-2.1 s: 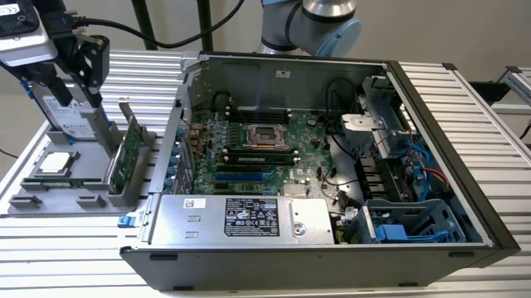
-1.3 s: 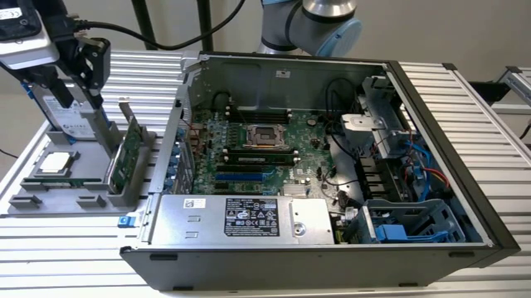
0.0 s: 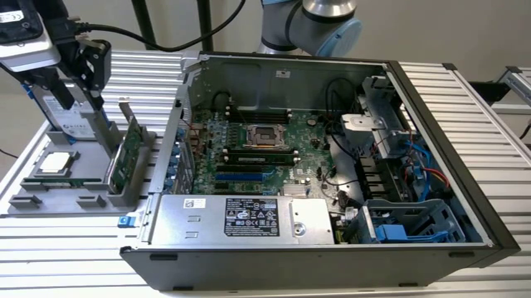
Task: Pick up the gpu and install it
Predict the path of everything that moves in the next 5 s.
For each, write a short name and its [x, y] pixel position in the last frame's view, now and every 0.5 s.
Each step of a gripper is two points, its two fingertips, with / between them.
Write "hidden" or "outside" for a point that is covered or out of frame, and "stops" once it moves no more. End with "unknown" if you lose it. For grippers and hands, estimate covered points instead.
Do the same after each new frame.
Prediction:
gripper: [111, 102]/[48, 100] [112, 103]/[49, 100] [112, 104]/[49, 102] [113, 105]/[50, 103] [113, 107]/[51, 104] [114, 108]/[52, 106] [115, 110]/[54, 108] [115, 112]/[55, 110] [116, 113]/[56, 111] stops

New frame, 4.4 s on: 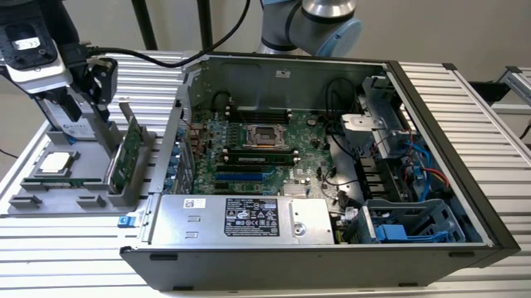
gripper: [117, 115]/[57, 112] [117, 116]/[58, 114] [118, 117]/[58, 115] [119, 119]/[59, 117] [119, 120]/[60, 118] [119, 121]/[61, 119] stops

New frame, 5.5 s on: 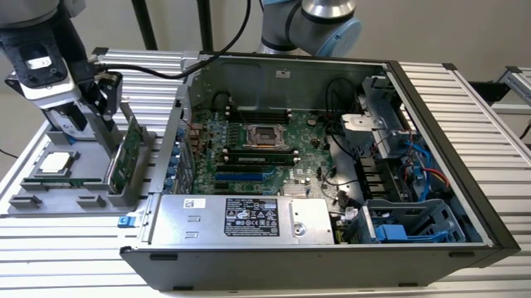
gripper: [121, 124]/[63, 122] [121, 125]/[64, 123] [122, 126]/[64, 124] [122, 127]/[65, 125] [123, 128]/[66, 126] [123, 129]/[67, 128] [124, 131]/[68, 129] [125, 132]/[68, 130] [125, 133]/[69, 132] stops

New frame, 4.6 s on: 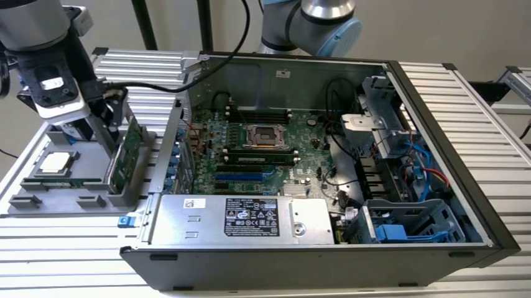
gripper: [126, 135]/[70, 133] [126, 136]/[71, 135] [127, 137]/[72, 136] [127, 139]/[73, 137] [128, 140]/[74, 138] [128, 141]/[74, 139] [129, 142]/[75, 140] [129, 143]/[76, 141] stops

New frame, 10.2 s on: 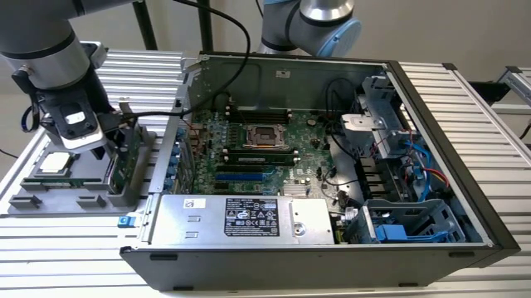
gripper: [135, 154]/[84, 153] [137, 154]/[86, 153] [138, 155]/[87, 154] [138, 155]/[88, 154] [138, 156]/[89, 155] [139, 157]/[89, 156] [139, 158]/[90, 157] [139, 158]/[90, 157] [139, 158]/[90, 157] [139, 158]/[90, 157] [117, 162]/[117, 162]

